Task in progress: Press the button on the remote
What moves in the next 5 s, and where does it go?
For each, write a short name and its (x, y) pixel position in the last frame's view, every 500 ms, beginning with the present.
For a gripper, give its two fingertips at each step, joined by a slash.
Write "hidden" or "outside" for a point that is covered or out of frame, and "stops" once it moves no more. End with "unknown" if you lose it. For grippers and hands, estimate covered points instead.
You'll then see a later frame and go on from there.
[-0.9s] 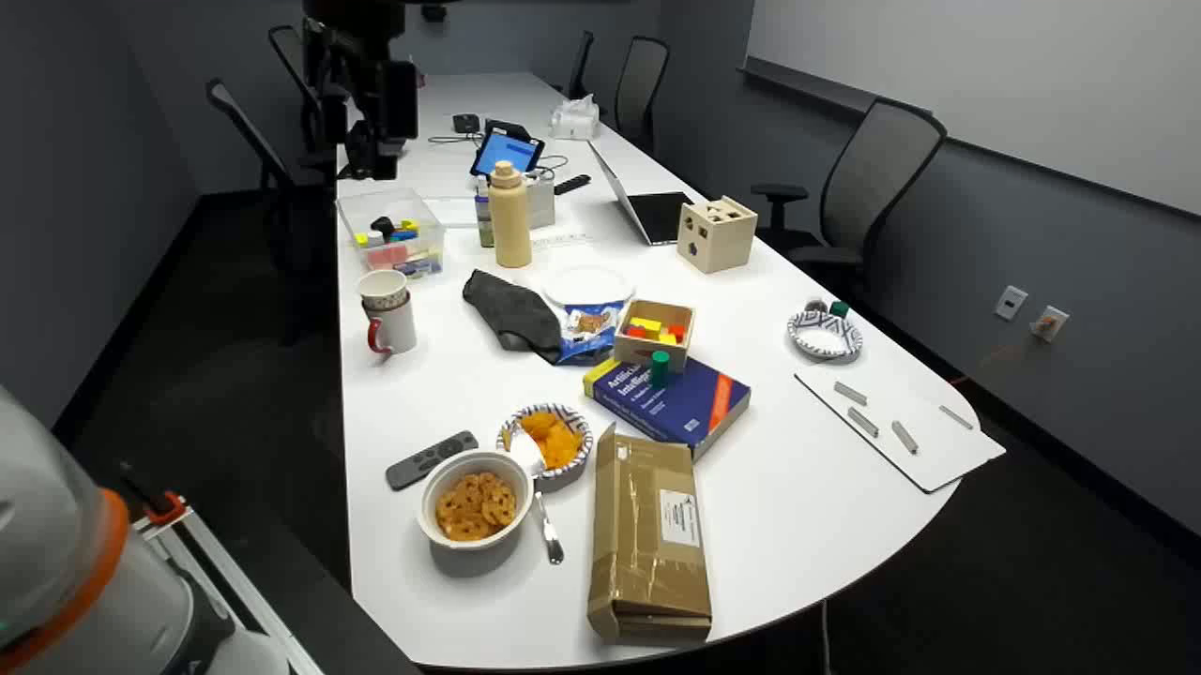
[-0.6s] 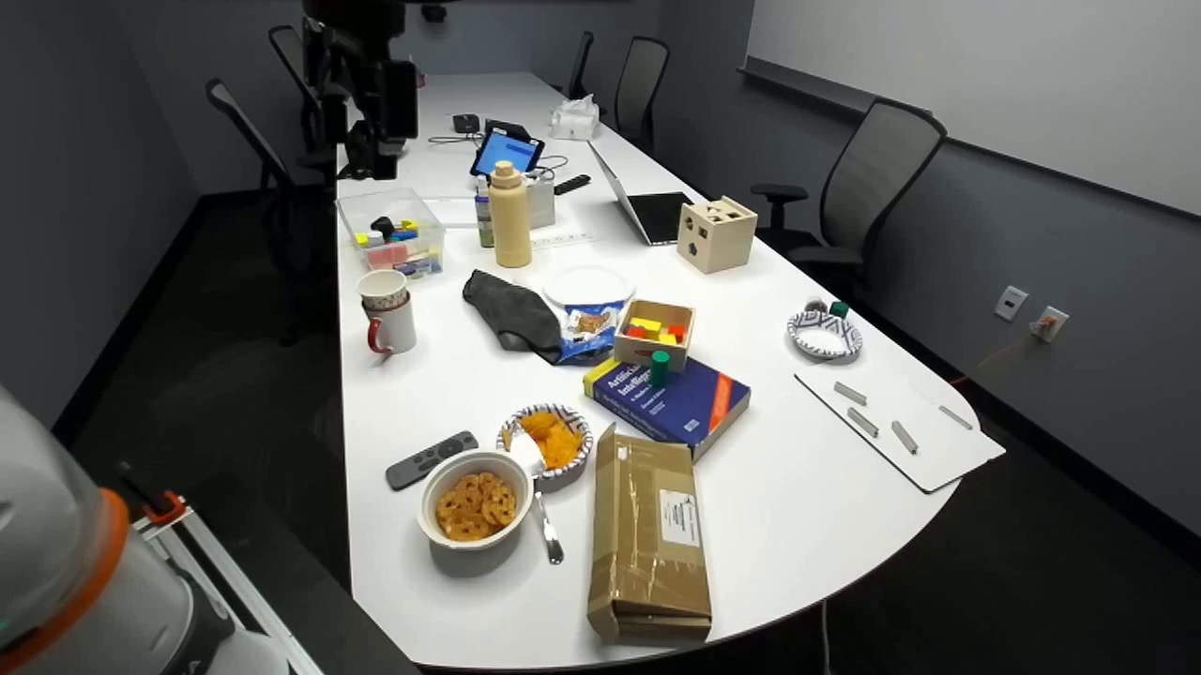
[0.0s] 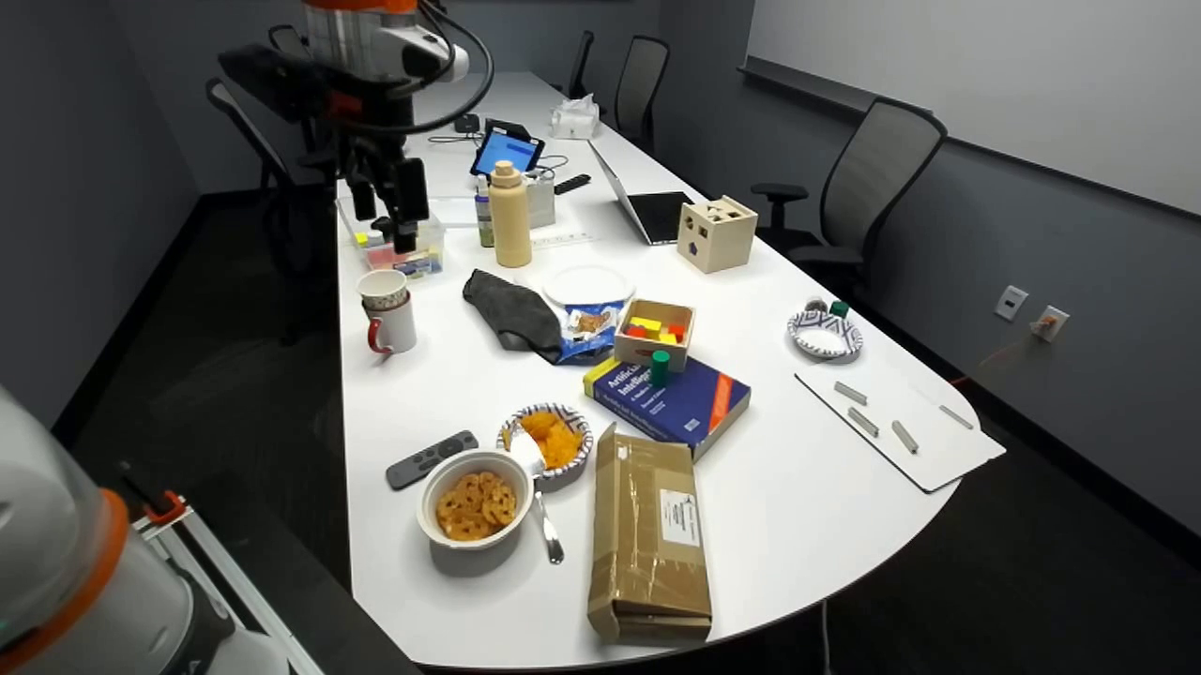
gripper: (406, 250)/(369, 220) (420, 323)/(393, 294) (420, 379)/(410, 366) (426, 414)/(425, 413) (436, 438)/(436, 438) (440, 445)/(440, 444) (449, 446)/(449, 446) (454, 442)/(453, 442) (461, 444)/(461, 444) stops

